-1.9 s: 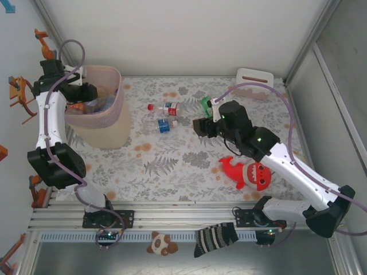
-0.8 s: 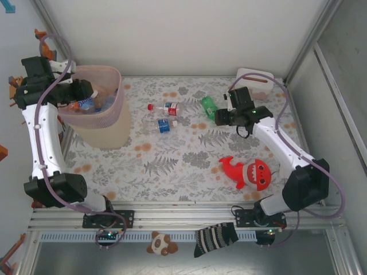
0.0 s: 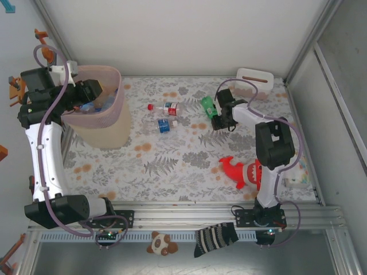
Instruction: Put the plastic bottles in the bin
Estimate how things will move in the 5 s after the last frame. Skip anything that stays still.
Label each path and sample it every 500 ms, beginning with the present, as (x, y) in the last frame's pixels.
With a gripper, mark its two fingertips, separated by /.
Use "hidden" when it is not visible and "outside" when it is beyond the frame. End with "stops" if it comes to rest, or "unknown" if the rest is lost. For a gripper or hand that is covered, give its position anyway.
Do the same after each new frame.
green plastic bottle: (210, 109) (211, 109) (211, 106) (213, 98) (205, 89) (193, 87) (188, 86) (188, 86) (173, 79) (113, 64) (79, 71)
robot's left gripper: (97, 87)/(102, 86) (101, 88)/(107, 86) (101, 87)/(106, 86) (108, 86)/(114, 84) (126, 81)/(133, 80) (160, 81)/(168, 86) (188, 85)/(193, 92) (190, 85)/(194, 91) (175, 78)/(180, 83) (109, 63)/(116, 61) (76, 80)/(80, 69)
robot's right gripper: (216, 126)/(225, 123) (213, 121)/(220, 119) (213, 123)/(219, 122) (214, 120)/(219, 119) (203, 108)/(208, 107) (191, 111)/(195, 108) (187, 112)/(191, 109) (187, 113)/(190, 109) (187, 116)/(196, 107) (193, 118)/(202, 109) (193, 117)/(202, 108)

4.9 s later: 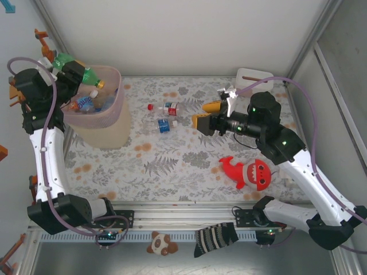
green plastic bottle: (77, 70) (85, 74) (92, 77) (95, 88) stops
robot's left gripper: (79, 75)/(84, 66) (80, 86)/(83, 73) (90, 84)/(92, 68) (90, 86)/(91, 71) (91, 74)/(95, 65) (127, 72)/(137, 68) (160, 95)/(171, 105) (158, 114)/(165, 128) (155, 123)/(161, 136) (156, 127)/(162, 138) (159, 127)/(164, 136)
robot's right gripper: (193, 117)/(202, 109) (193, 118)/(202, 109) (193, 119)/(204, 111) (194, 120)/(205, 111) (196, 119)/(208, 111) (199, 117)/(213, 112) (207, 117)/(222, 112) (210, 118)/(226, 114) stops

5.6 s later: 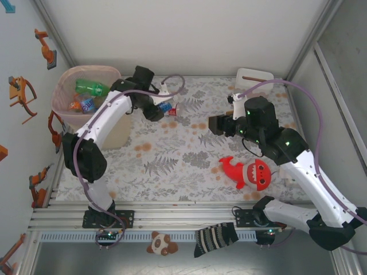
clear bottle with blue label: (159, 109) (131, 83) (108, 65) (106, 72) (103, 80) (101, 83) (100, 80) stops
robot's left gripper: (155, 106)/(160, 116) (137, 77)/(146, 84) (100, 70)/(111, 71) (105, 87)/(114, 86) (104, 93)/(114, 91) (94, 88)/(101, 80) (98, 86)/(102, 75) (91, 87)/(96, 70) (89, 62)/(92, 56) (95, 73)/(97, 71) (98, 77)/(100, 74)

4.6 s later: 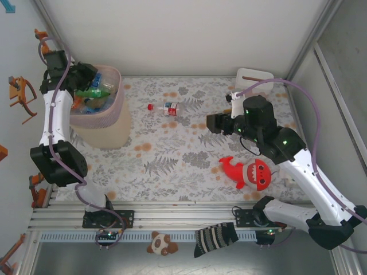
clear bottle with red label and cap: (167, 108) (167, 108) (167, 108) (167, 108) (167, 108) (167, 108) (167, 108) (167, 108) (169, 107) (168, 122) (166, 141)
robot's left gripper: (95, 74)/(97, 72) (99, 76)/(101, 73) (128, 70)/(133, 67) (142, 90)/(147, 87) (132, 97)/(139, 95) (132, 100)/(139, 98) (132, 103)/(139, 101) (133, 104)/(139, 102) (133, 106)/(140, 103) (141, 102)/(149, 108) (144, 122)/(149, 134)
robot's right gripper: (208, 117)/(223, 113) (208, 117)/(223, 113) (208, 116)/(223, 112) (194, 118)/(207, 106) (180, 116)/(189, 101) (176, 114)/(181, 98) (174, 116)/(177, 102) (173, 115)/(175, 105) (175, 115)/(178, 106) (178, 124)/(179, 112) (180, 143)/(177, 130)

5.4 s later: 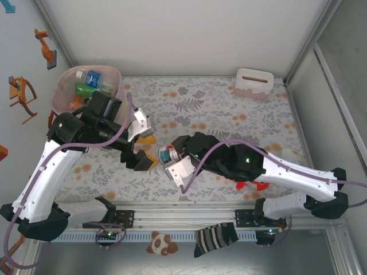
clear bottle with red label and cap: (164, 156) (160, 167) (159, 171) (152, 158) (134, 134) (100, 100) (77, 81) (64, 78) (71, 89) (75, 91) (76, 92)
robot's left gripper: (156, 142)/(157, 162) (163, 158)/(160, 179) (164, 164)/(161, 179) (162, 164)/(160, 177) (135, 123)/(141, 133) (100, 88)/(111, 93) (71, 74)/(83, 78) (59, 77)/(70, 79) (67, 87)/(78, 89) (71, 89)/(83, 90) (66, 87)/(85, 88)
robot's right gripper: (180, 156)/(174, 145) (178, 166)/(171, 155) (178, 167)/(170, 157) (183, 167)/(172, 148) (192, 161)/(196, 135) (198, 145)/(213, 123) (195, 146)/(209, 125) (192, 147)/(204, 126) stops

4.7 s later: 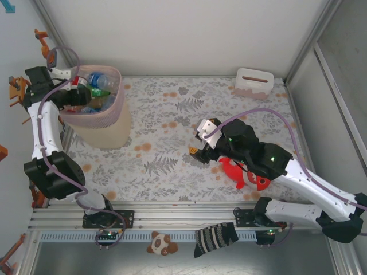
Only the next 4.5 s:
green plastic bottle: (93, 91) (93, 91) (93, 91) (93, 91) (93, 91) (93, 91) (93, 91) (94, 87) (96, 81) (96, 78)
clear bottle with blue label: (102, 82) (102, 82) (102, 82) (102, 82) (102, 82) (102, 82) (102, 82) (103, 78) (104, 70) (105, 67)
clear bottle with red label and cap: (76, 92) (76, 92) (76, 92) (76, 92) (76, 92) (76, 92) (76, 92) (77, 89) (79, 82) (80, 80)
beige bin with pink rim: (93, 107) (93, 107) (93, 107) (93, 107) (93, 107) (93, 107) (93, 107) (94, 102) (97, 94) (98, 92)
robot's left gripper: (71, 95)/(88, 95) (64, 79)/(81, 80) (72, 81)/(81, 81) (67, 72)/(81, 72) (88, 105)/(101, 106) (98, 149)/(114, 144) (91, 154)/(110, 146) (95, 146)/(114, 141) (106, 128)/(124, 128) (108, 128)/(126, 129)
robot's right gripper: (191, 147)/(203, 127) (191, 147)/(203, 127) (189, 145)/(202, 126) (194, 138)/(209, 121) (217, 131)/(237, 120) (235, 136)/(259, 132) (246, 136)/(270, 137) (254, 139)/(275, 143) (251, 133)/(271, 137) (246, 130)/(265, 132)

